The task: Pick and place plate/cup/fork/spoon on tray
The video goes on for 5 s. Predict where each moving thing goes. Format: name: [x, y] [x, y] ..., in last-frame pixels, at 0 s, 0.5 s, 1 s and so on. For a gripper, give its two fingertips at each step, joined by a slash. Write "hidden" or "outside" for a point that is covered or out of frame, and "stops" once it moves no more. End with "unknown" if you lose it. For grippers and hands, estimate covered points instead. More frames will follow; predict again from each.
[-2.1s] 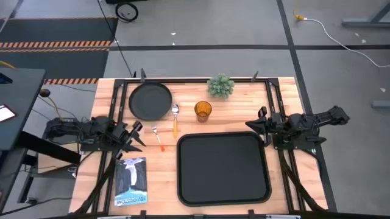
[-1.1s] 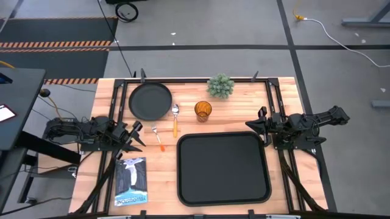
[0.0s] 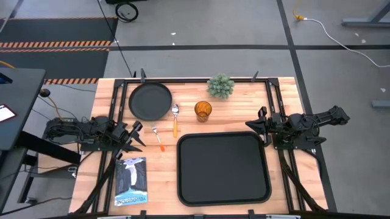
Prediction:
robot's left gripper: [146, 146]/[142, 151] [139, 142]/[136, 147] [139, 140]/[136, 146] [140, 138]/[137, 144] [148, 121]/[147, 126] [155, 112]/[157, 116] [160, 103]/[162, 107] [175, 97]/[177, 101] [193, 95]/[196, 99] [199, 96]/[201, 99] [196, 93]/[201, 97]
robot's right gripper: [246, 123]/[246, 123] [246, 123]/[246, 123] [247, 121]/[247, 121] [248, 121]/[248, 120] [252, 115]/[252, 114] [254, 107]/[254, 106] [251, 112]/[251, 111] [248, 113]/[248, 112] [246, 109]/[246, 109] [244, 106]/[245, 106] [243, 106]/[243, 106]

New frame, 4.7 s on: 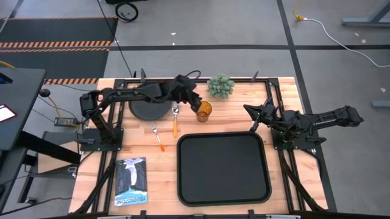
amber cup: [203, 111] [203, 111] [203, 111] [203, 111] [203, 111] [202, 112] [203, 113] [210, 112] [220, 116] [232, 139] [234, 140]
robot's left gripper: [200, 96]/[202, 99] [197, 96]/[201, 100] [196, 99]/[200, 104] [196, 102]/[200, 107] [195, 103]/[199, 108] [196, 104]/[200, 109] [197, 106]/[199, 108] [202, 105]/[202, 106] [216, 109]/[217, 109] [232, 132]/[232, 132] [230, 134]/[230, 135]
robot's right gripper: [244, 106]/[244, 106] [243, 106]/[243, 106] [243, 107]/[243, 107] [243, 108]/[243, 107] [242, 108]/[243, 108] [242, 108]/[243, 108] [243, 107]/[243, 107] [245, 104]/[245, 104] [252, 97]/[252, 97] stops

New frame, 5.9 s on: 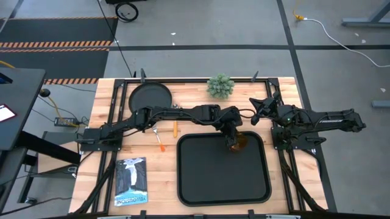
amber cup: [238, 143] [238, 143] [241, 143] [244, 143] [247, 142] [250, 142] [253, 142] stops
robot's left gripper: [237, 132]/[238, 136] [231, 138]/[230, 142] [225, 147]/[225, 152] [235, 142]/[235, 147] [236, 146]/[235, 150] [240, 146]/[240, 151] [244, 145]/[244, 149] [241, 143]/[241, 147] [219, 133]/[219, 134] [207, 121]/[207, 121] [190, 110]/[190, 110]

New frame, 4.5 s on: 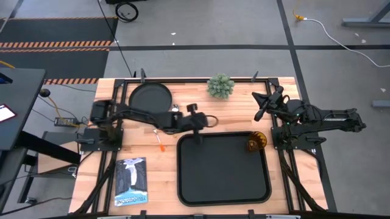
robot's left gripper: [207, 121]/[207, 121] [190, 110]/[190, 110] [174, 99]/[174, 99] [160, 93]/[161, 93] [154, 90]/[155, 91] [147, 88]/[150, 88] [143, 87]/[146, 87] [142, 104]/[144, 105] [137, 102]/[139, 103] [137, 89]/[140, 89] [143, 93]/[147, 94]
robot's right gripper: [252, 94]/[252, 94] [252, 94]/[252, 94] [250, 95]/[250, 95] [245, 99]/[245, 99] [241, 100]/[241, 100] [237, 103]/[237, 102] [236, 101]/[236, 101] [236, 101]/[236, 101] [235, 103]/[235, 102] stops

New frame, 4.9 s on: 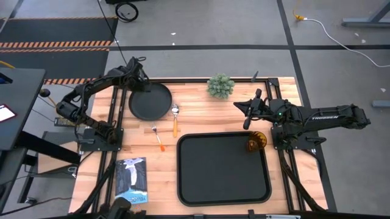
robot's left gripper: [139, 89]/[143, 89] [144, 114]/[147, 116] [143, 119]/[144, 122] [142, 120]/[143, 124] [142, 119]/[142, 123] [145, 116]/[145, 119] [150, 117]/[150, 120] [150, 113]/[150, 120] [148, 115]/[148, 121] [147, 117]/[147, 121] [150, 120]/[150, 121]

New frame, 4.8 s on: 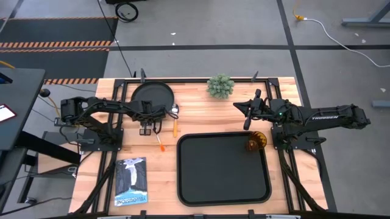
round black plate: [152, 101] [151, 101] [156, 99] [162, 103] [181, 117] [206, 136] [216, 158] [222, 173] [226, 177] [230, 176] [233, 175]
robot's left gripper: [149, 118]/[149, 120] [150, 120]/[150, 120] [154, 118]/[154, 118] [159, 121]/[159, 122] [175, 136]/[175, 136] [194, 154]/[194, 154] [196, 171]/[196, 171] [200, 178]/[199, 179] [206, 174]/[204, 174] [214, 171]/[209, 172] [210, 171]/[205, 172]

